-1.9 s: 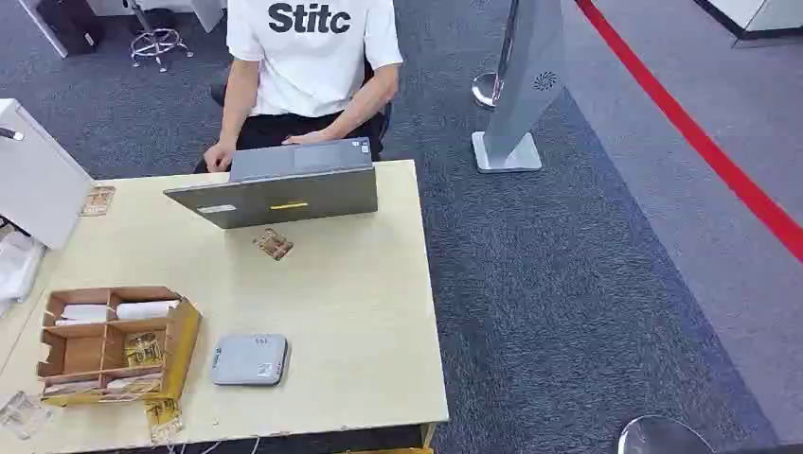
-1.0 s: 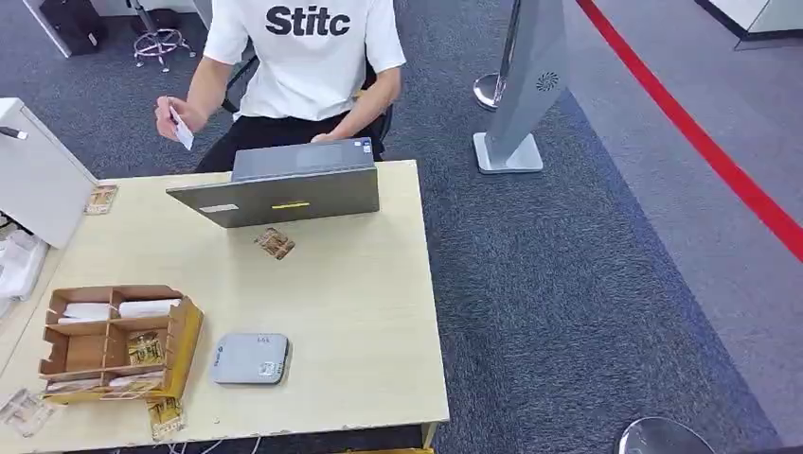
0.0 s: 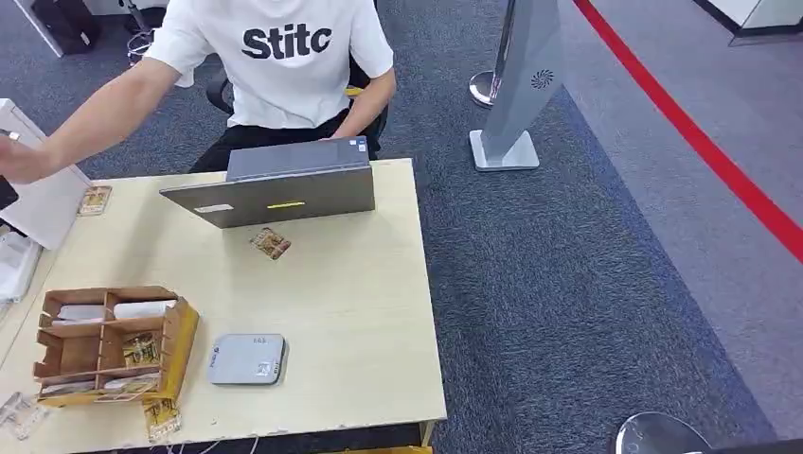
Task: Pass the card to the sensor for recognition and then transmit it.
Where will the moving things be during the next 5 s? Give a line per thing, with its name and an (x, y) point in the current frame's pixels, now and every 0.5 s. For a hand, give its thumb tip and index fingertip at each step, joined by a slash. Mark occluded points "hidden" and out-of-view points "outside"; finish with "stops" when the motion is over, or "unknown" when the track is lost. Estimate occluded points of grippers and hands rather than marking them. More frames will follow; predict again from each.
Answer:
white ID card: hidden hidden hidden hidden (93, 208) (124, 241) (175, 295) (226, 349) (233, 349) (238, 348) (191, 301)
robot hand: outside outside outside outside (108, 206)/(108, 193) (136, 240)/(136, 227) (184, 296)/(182, 283) (231, 352)/(228, 339) (238, 354)/(236, 340) (241, 353)/(238, 339) (196, 305)/(193, 291)
human hand on the left: (0, 164)/(0, 149) (1, 167)/(0, 152) (2, 170)/(0, 155) (108, 160)/(103, 153) (240, 147)/(232, 149) (291, 141)/(282, 148) (288, 140)/(278, 148) (285, 139)/(275, 148) (285, 139)/(276, 147) (282, 138)/(272, 147) (235, 133)/(221, 137)

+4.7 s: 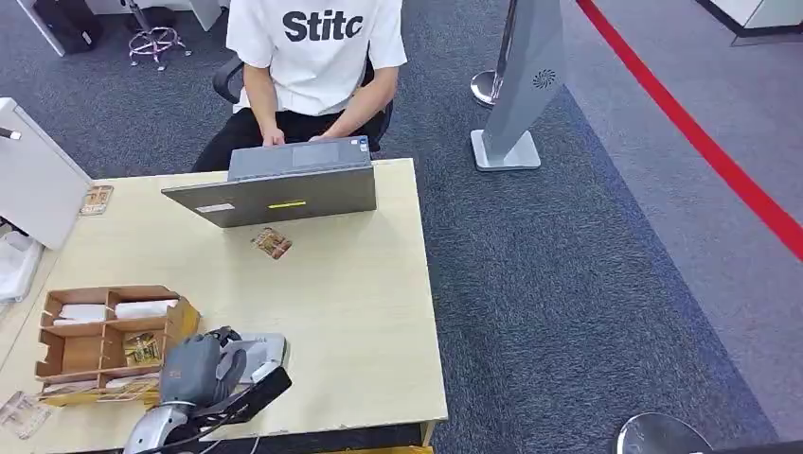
white ID card: (240, 347) (159, 271) (72, 224) (24, 220) (52, 213) (95, 200) stops
robot hand: (241, 352)/(238, 339) (166, 273)/(163, 259) (76, 225)/(71, 212) (5, 234)/(0, 215) (25, 261)/(17, 217) (120, 305)/(103, 218) (154, 349)/(185, 276) (164, 376)/(198, 305) (176, 407)/(206, 333) (183, 436)/(210, 359) (169, 446)/(193, 366)
human hand on the left: (280, 138)/(270, 148) (205, 130)/(188, 130) (112, 155)/(91, 152) (42, 198)/(24, 200) (60, 194)/(49, 196) (142, 181)/(129, 181) (252, 138)/(242, 145) (291, 141)/(279, 147) stops
human hand on the right: (312, 138)/(306, 145) (316, 138)/(309, 145) (326, 138)/(319, 146) (338, 138)/(330, 147) (337, 138)/(329, 146) (332, 137)/(325, 145) (328, 138)/(321, 145) (317, 139)/(311, 145) (314, 136)/(308, 144) stops

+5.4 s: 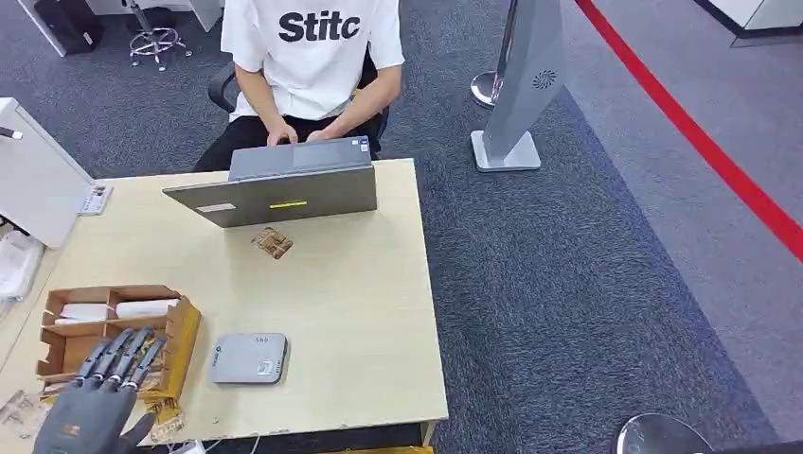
brown printed card: (133, 386) (133, 386) (133, 386) (133, 386) (133, 386) (132, 387) (124, 378) (101, 328) (46, 232) (24, 182) (28, 178)
yellow patterned card: (164, 418) (164, 418) (164, 418) (164, 418) (164, 418) (163, 419) (163, 419) (183, 400) stops
robot hand: (152, 416)/(166, 336) (152, 419)/(160, 338) (142, 422)/(149, 341) (129, 421)/(133, 338) (127, 423)/(130, 340) (127, 415)/(134, 344) (115, 385)/(120, 372) (92, 337)/(96, 323) (32, 242)/(31, 227) (8, 192)/(5, 175) (16, 189)/(14, 171)
human hand on the left: (295, 138)/(282, 145) (292, 138)/(281, 146) (291, 138)/(280, 147) (294, 138)/(282, 147) (292, 139)/(282, 147) (288, 138)/(279, 147) (293, 139)/(281, 147) (298, 139)/(283, 147) (194, 128)/(176, 128) (74, 154)/(60, 159) (28, 176)/(19, 188)
human hand on the right: (311, 133)/(305, 143) (311, 133)/(305, 143) (312, 133)/(305, 143) (312, 134)/(305, 143) (310, 134)/(304, 143) (310, 134)/(304, 143) (310, 134)/(304, 143) (310, 134)/(304, 143) (312, 135)/(305, 143) (323, 137)/(316, 144) (330, 138)/(322, 145)

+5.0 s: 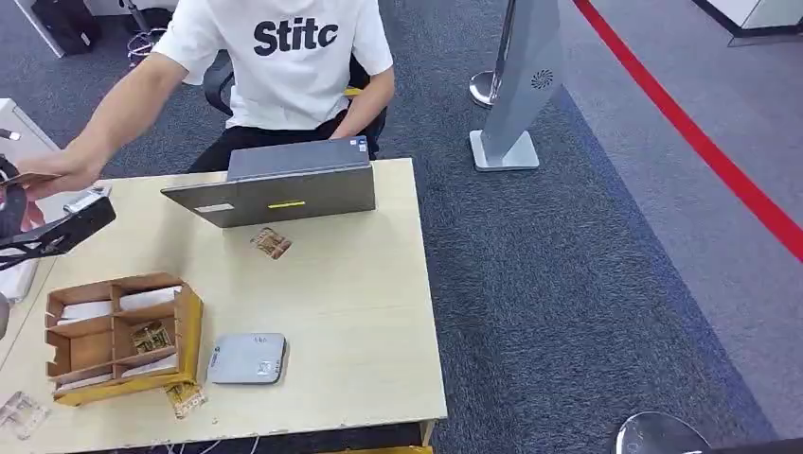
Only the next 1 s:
brown printed card: (28, 178) (105, 177) (114, 174)
robot hand: (16, 189)/(14, 171) (43, 213)/(5, 129) (83, 276)/(4, 201)
human hand on the left: (28, 176)/(19, 188) (99, 168)/(88, 177) (124, 166)/(108, 173)

